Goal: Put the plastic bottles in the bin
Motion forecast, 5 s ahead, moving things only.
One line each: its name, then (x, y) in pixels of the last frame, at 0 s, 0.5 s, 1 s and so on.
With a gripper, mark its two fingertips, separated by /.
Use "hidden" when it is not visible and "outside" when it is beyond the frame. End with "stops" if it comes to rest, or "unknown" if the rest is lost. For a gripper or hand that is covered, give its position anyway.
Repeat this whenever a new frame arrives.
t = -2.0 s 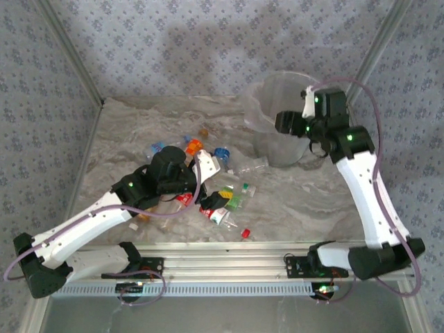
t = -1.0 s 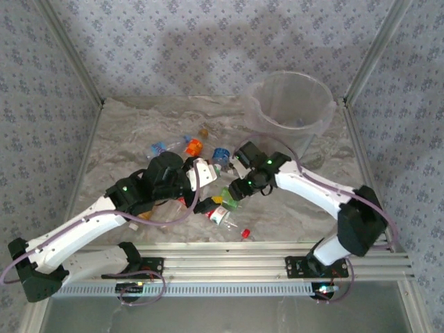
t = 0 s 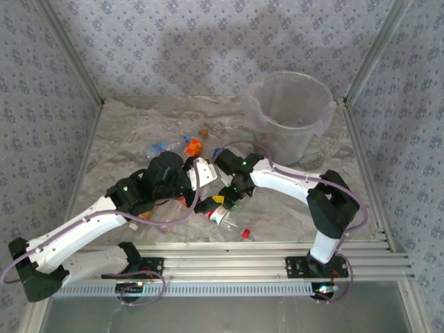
green-label bottle: (226, 194) (226, 194) (226, 194) (227, 190) (227, 186) (230, 174) (238, 146) (253, 112) (267, 103) (278, 108) (289, 114)
robot's left gripper: (210, 168)/(222, 196) (211, 169)/(222, 196) (211, 169)/(222, 197) (211, 169)/(222, 197) (210, 168)/(222, 196) (205, 163)/(219, 192) (204, 162)/(219, 189) (183, 150)/(206, 169) (180, 148)/(203, 167) (198, 155)/(216, 177) (201, 158)/(218, 181)
robot's right gripper: (227, 203)/(239, 192) (227, 206)/(240, 194) (228, 207)/(240, 196) (228, 206)/(238, 197) (229, 203)/(239, 193) (233, 189)/(244, 181) (238, 159)/(250, 154) (250, 125)/(263, 122) (278, 97)/(292, 99) (296, 107)/(309, 112) (292, 113)/(307, 120)

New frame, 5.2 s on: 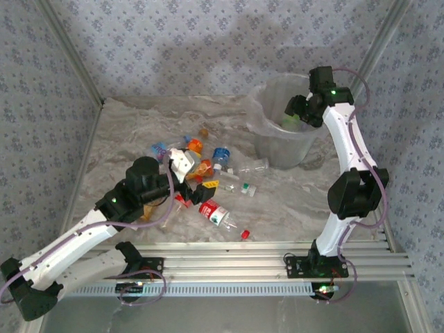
green-label bottle: (293, 117) (286, 122) (282, 125) stops
clear bottle with green cap: (233, 184) (233, 184) (233, 184) (233, 184) (233, 184) (233, 184) (233, 185) (232, 187) (232, 184) (234, 166) (261, 138)
robot's left gripper: (201, 158)/(218, 181) (201, 158)/(218, 181) (201, 157)/(218, 181) (203, 158)/(219, 182) (205, 160)/(221, 184) (206, 163)/(222, 186) (207, 162)/(223, 186) (207, 162)/(223, 186) (206, 162)/(222, 185) (196, 155)/(215, 178) (185, 149)/(208, 169)
robot's right gripper: (291, 112)/(308, 120) (292, 105)/(310, 113) (278, 113)/(297, 114) (240, 160)/(256, 153) (229, 178)/(244, 170) (224, 185)/(239, 173) (222, 191)/(235, 177) (224, 191)/(234, 180) (224, 187)/(233, 178) (225, 166)/(237, 158) (234, 129)/(248, 124)

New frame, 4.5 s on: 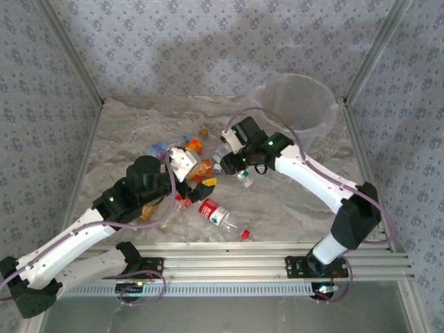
clear bottle with green cap: (234, 166) (261, 138) (287, 110) (305, 101) (306, 113) (304, 120) (302, 124) (300, 126) hidden (300, 126) (300, 126)
robot's left gripper: (196, 155)/(215, 178) (185, 149)/(208, 169) (182, 147)/(206, 165) (182, 147)/(206, 165) (203, 156)/(221, 178) (207, 161)/(223, 184) (207, 162)/(223, 185) (207, 161)/(223, 184) (203, 158)/(220, 182) (197, 155)/(216, 177) (189, 150)/(211, 170)
robot's right gripper: (225, 166)/(237, 158) (235, 129)/(249, 123) (273, 91)/(289, 91) (300, 92)/(315, 95) (303, 103)/(316, 110) (301, 111)/(313, 119) (298, 110)/(314, 122) (286, 93)/(306, 100) (252, 121)/(277, 112) (234, 161)/(255, 143) (234, 177)/(251, 158)

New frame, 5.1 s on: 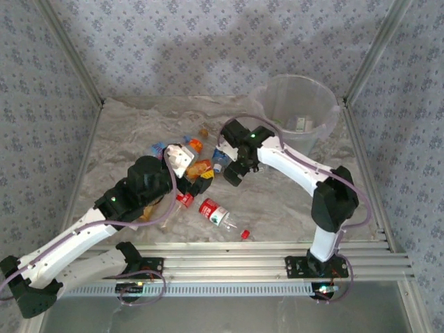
clear bottle with white cap: (249, 168) (249, 168) (249, 168) (250, 170) (250, 162) (253, 135) (255, 108) (287, 92) (290, 100) (284, 108) (283, 110)
robot's left gripper: (189, 150)/(211, 170) (190, 150)/(212, 171) (191, 151)/(212, 172) (191, 151)/(213, 172) (191, 151)/(213, 172) (190, 151)/(211, 173) (192, 152)/(212, 174) (198, 157)/(217, 180) (188, 151)/(209, 174) stops
robot's right gripper: (235, 178)/(251, 159) (240, 177)/(256, 159) (242, 180)/(258, 164) (246, 185)/(261, 174) (248, 179)/(261, 172) (236, 167)/(248, 159) (238, 129)/(253, 125) (281, 94)/(295, 100) (281, 105)/(294, 112) (278, 106)/(296, 116) (283, 102)/(303, 108)

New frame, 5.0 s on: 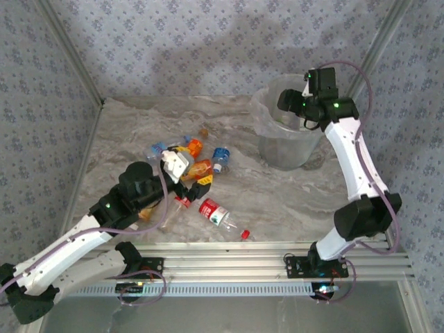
red-label bottle with red cap: (223, 218) (223, 218) (223, 218) (223, 218) (226, 214) (229, 210) (231, 203) (240, 166) (263, 126) (292, 100) (308, 88)
robot's left gripper: (191, 153)/(211, 175) (191, 154)/(210, 178) (183, 166)/(200, 192) (177, 181)/(194, 205) (178, 185)/(194, 209) (178, 186)/(194, 210) (185, 181)/(201, 205) (198, 154)/(215, 180) (203, 142)/(222, 165) (202, 144)/(221, 167) (203, 145)/(222, 168)
robot's right gripper: (283, 102)/(303, 108) (259, 125)/(279, 121) (228, 174)/(246, 165) (208, 207)/(225, 194) (208, 220)/(224, 206) (212, 220)/(223, 209) (221, 204)/(233, 195) (229, 164)/(243, 157) (252, 121)/(266, 119) (287, 80)/(302, 83) (303, 80)/(318, 84)

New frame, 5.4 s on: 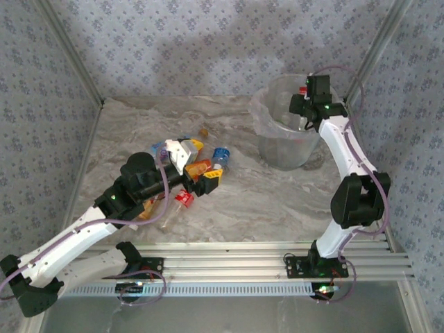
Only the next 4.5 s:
red-label bottle with red cap: (304, 104) (302, 109) (301, 114) stops
robot's left gripper: (204, 146)/(222, 170) (204, 147)/(223, 170) (204, 147)/(222, 171) (201, 149)/(219, 173) (165, 152)/(189, 175) (159, 163)/(183, 182) stops
robot's right gripper: (297, 103)/(312, 106) (298, 100)/(320, 104) (298, 96)/(324, 98) (271, 135)/(295, 133) (249, 153)/(270, 157) (228, 150)/(247, 156) (217, 139)/(234, 145) (217, 140)/(232, 146) (219, 143)/(231, 147) (219, 141)/(231, 143)

